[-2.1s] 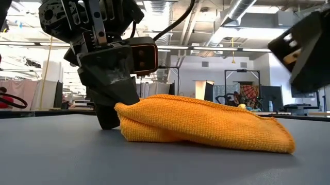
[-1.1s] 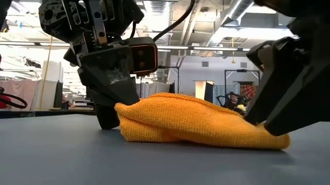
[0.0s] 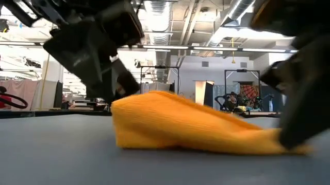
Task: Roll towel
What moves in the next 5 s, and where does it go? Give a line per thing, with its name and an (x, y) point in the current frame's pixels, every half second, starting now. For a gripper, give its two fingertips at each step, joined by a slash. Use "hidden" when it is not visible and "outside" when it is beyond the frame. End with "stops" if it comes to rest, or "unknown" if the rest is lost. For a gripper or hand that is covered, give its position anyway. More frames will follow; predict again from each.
orange towel: (199, 127) (211, 131) (210, 131) (212, 132) (219, 133) (220, 132) (223, 129) (226, 126) (227, 124) (227, 124) (224, 128)
robot's left gripper: (110, 94)/(100, 84) (116, 56)/(102, 53) (148, 72)/(120, 78) (148, 107)/(108, 127) (159, 137)/(151, 142) (98, 147)/(98, 147) (96, 145)/(93, 140) (98, 78)/(89, 68) (177, 22)/(159, 8) (197, 80)/(178, 71) (183, 97)/(171, 91)
robot's right gripper: (306, 167)/(303, 166) (313, 166)/(310, 166) (309, 163)/(307, 163) (315, 167)/(312, 167) outside/(328, 171) outside outside outside outside outside outside

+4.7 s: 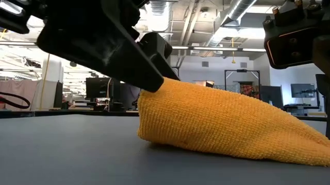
orange towel: (227, 124) (223, 131) (219, 137) (218, 141) (219, 138) (219, 133) (220, 134) (225, 138) (229, 138) (232, 139) (235, 139)
robot's left gripper: (186, 92)/(165, 84) (178, 97)/(175, 95) (96, 148)/(96, 148) outside (106, 161)/(100, 155) (129, 58)/(122, 51) (170, 99)/(145, 110) (166, 114)/(130, 132) (147, 160)/(134, 167) (118, 178)/(117, 178) (113, 173)/(113, 173)
robot's right gripper: outside outside outside outside (322, 171)/(324, 174) (321, 172)/(323, 174) (313, 169)/(315, 172) (312, 168)/(314, 170) (311, 165)/(316, 172) outside outside

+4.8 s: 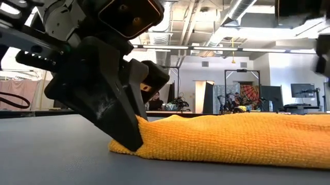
orange towel: (235, 139) (235, 139) (232, 140) (224, 142) (216, 137) (202, 126) (206, 140) (206, 134) (207, 133) (209, 135) (212, 141)
robot's left gripper: (113, 175)/(112, 175) (114, 172)/(114, 172) (119, 170)/(119, 170) (111, 168)/(111, 168) (101, 143)/(101, 143) (72, 153)/(72, 153) (91, 157)/(91, 157) (92, 121)/(84, 120) (151, 62)/(143, 60) (184, 97)/(179, 97) (167, 141)/(161, 144)
robot's right gripper: outside outside outside/(314, 128) outside/(291, 167) outside (320, 112)/(317, 117) (302, 160)/(305, 164) (287, 162)/(290, 166) (286, 163)/(288, 166) (283, 162)/(285, 166) (282, 161)/(286, 166)

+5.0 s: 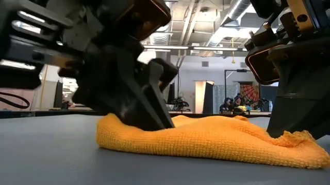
orange towel: (212, 141) (216, 137) (219, 134) (219, 134) (214, 135) (203, 137) (199, 134) (232, 138) (246, 135) (247, 136) (247, 140)
robot's left gripper: (167, 141)/(161, 144) (161, 163)/(154, 167) (152, 169)/(144, 173) (150, 169)/(143, 171) (149, 170)/(142, 171) (146, 169)/(139, 170) (159, 115)/(152, 113) (176, 95)/(170, 93) (167, 87)/(156, 85) (173, 85)/(126, 88) (183, 113)/(138, 121)
robot's right gripper: (282, 161)/(286, 166) (271, 141)/(294, 172) (318, 70)/(316, 107) outside/(288, 116) outside/(279, 128) outside/(266, 162) (301, 183)/(299, 182) outside outside outside outside

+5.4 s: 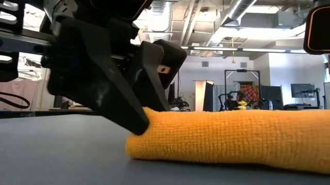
orange towel: (247, 139) (247, 133) (252, 129) (251, 125) (256, 122) (260, 121) (260, 121) (260, 133) (263, 133) (266, 129) (266, 129)
robot's left gripper: (167, 123)/(149, 127) (154, 121)/(153, 121) (167, 116)/(167, 116) (176, 108)/(176, 108) (168, 114)/(168, 113) (163, 88)/(156, 78) (233, 69)/(232, 62) (216, 121)/(211, 118) (208, 129)/(203, 129) (212, 127)/(207, 127) (212, 126)/(206, 126)
robot's right gripper: outside outside outside outside outside outside outside outside (321, 139)/outside (314, 67)/(317, 89) outside/(307, 102)

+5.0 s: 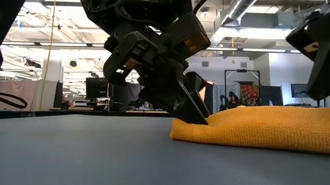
orange towel: (266, 129) (263, 132) (260, 134) (280, 129) (300, 125) (311, 123) (310, 126) (307, 127) (299, 124) (298, 131) (299, 123)
robot's left gripper: (212, 126)/(206, 126) (213, 125)/(206, 125) (212, 123)/(203, 122) (207, 101)/(195, 90) (251, 71)/(234, 74) (294, 91)/(284, 114) (291, 104)/(282, 122) (271, 124)/(270, 125) (243, 111)/(243, 111) (239, 120)/(241, 112) (231, 49)/(228, 43)
robot's right gripper: outside/(307, 102) outside/(315, 156) outside outside outside outside outside outside outside outside outside

